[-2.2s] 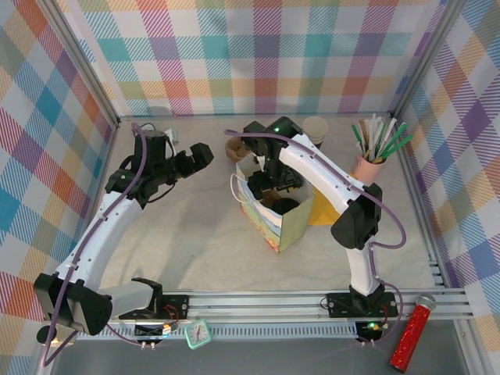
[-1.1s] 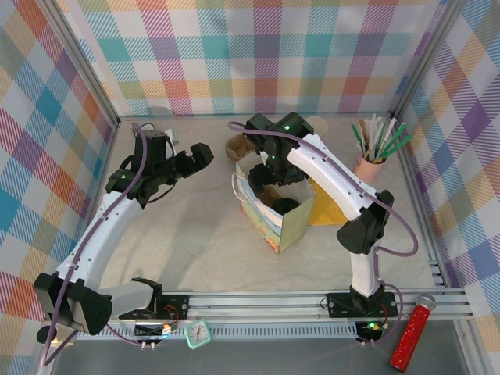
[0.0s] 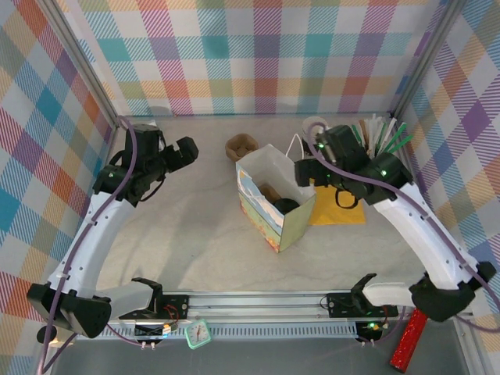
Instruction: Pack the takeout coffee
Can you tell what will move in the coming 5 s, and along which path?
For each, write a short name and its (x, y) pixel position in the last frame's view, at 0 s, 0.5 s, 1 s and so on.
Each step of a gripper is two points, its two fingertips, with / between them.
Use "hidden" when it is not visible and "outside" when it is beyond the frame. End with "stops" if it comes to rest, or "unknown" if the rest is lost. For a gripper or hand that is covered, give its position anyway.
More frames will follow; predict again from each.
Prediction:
brown paper-wrapped straw: (365, 146) (365, 146) (365, 146) (365, 146) hidden hidden hidden hidden (367, 141) (363, 126) (354, 119)
robot's left gripper: (163, 160)/(191, 148) (132, 181)/(162, 170) (134, 188)/(162, 178) (142, 186)/(170, 179) (160, 164)/(187, 154) (172, 165)/(198, 156) (172, 166)/(197, 157) (171, 168)/(196, 158) (172, 168)/(197, 158) (175, 164)/(200, 155) (182, 152)/(206, 144)
robot's right gripper: (303, 169)/(337, 165) (341, 187)/(372, 192) (341, 184)/(369, 189) (337, 176)/(364, 181) (357, 140)/(378, 148) (362, 149)/(376, 155) (363, 153)/(374, 157) (368, 151)/(370, 152) (375, 145)/(375, 145) (388, 129)/(388, 130) (368, 124)/(368, 124)

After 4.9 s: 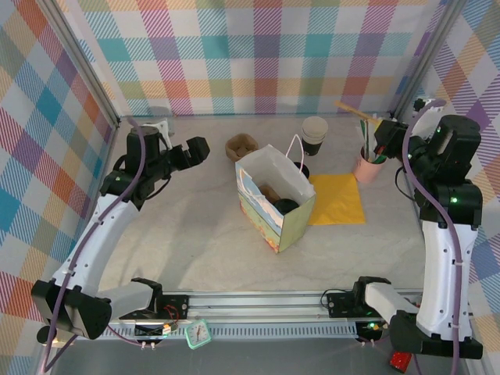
brown paper-wrapped straw: (360, 114) (331, 140) (302, 165) (278, 186) (278, 187) (283, 192) stops
robot's left gripper: (181, 153)/(205, 145) (181, 152)/(206, 145) (179, 152)/(204, 145) (179, 153)/(204, 145) (178, 155)/(203, 147) (177, 155)/(202, 147) (193, 158)/(217, 153) (202, 157)/(226, 155) (200, 159)/(226, 156) (196, 159)/(223, 157) (189, 161)/(217, 158)
robot's right gripper: (379, 123)/(380, 123) (319, 151)/(320, 151) (304, 173)/(304, 173) (281, 181)/(281, 181) (272, 186)/(277, 184) (261, 174)/(287, 163) (297, 152)/(329, 144) (353, 159)/(381, 168) (351, 176)/(370, 188) (323, 199)/(345, 207) (320, 203)/(344, 210)

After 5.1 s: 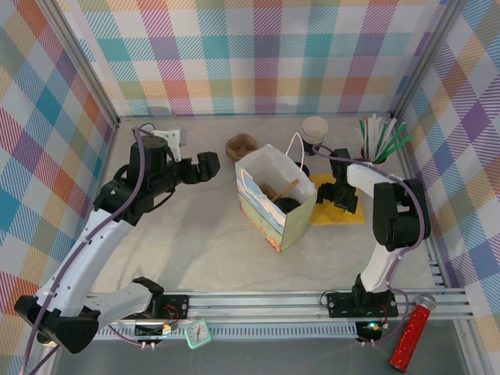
yellow napkin: (334, 199) (337, 189) (338, 172) (329, 138) (295, 149) (300, 143) (290, 153) (280, 162) (275, 175) (271, 190) (274, 191)
robot's left gripper: (188, 161)/(216, 159) (188, 161)/(215, 158) (188, 160)/(215, 158) (188, 157)/(216, 155) (188, 157)/(215, 154) (187, 157)/(215, 154) (187, 155)/(215, 152) (187, 156)/(215, 153) (186, 156)/(214, 153) (185, 156)/(213, 153) (177, 158)/(206, 154)
robot's right gripper: (322, 204)/(343, 211) (333, 210)/(334, 210) (345, 177)/(345, 177) (333, 149)/(334, 149) (306, 168)/(307, 168) (321, 151)/(322, 150) (304, 153)/(304, 152) (295, 172)/(295, 172) (280, 196)/(281, 195) (272, 199)/(286, 189) (306, 164)/(340, 160)

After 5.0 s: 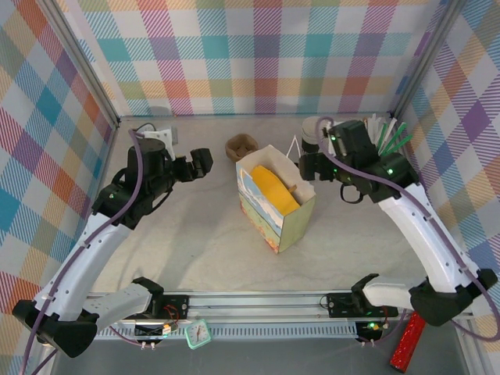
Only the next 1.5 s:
robot's left gripper: (177, 158)/(207, 154) (135, 189)/(165, 178) (133, 202)/(160, 191) (151, 191)/(177, 186)
robot's right gripper: (305, 164)/(339, 160) (332, 190)/(361, 195) (329, 185)/(355, 186) (331, 185)/(357, 185)

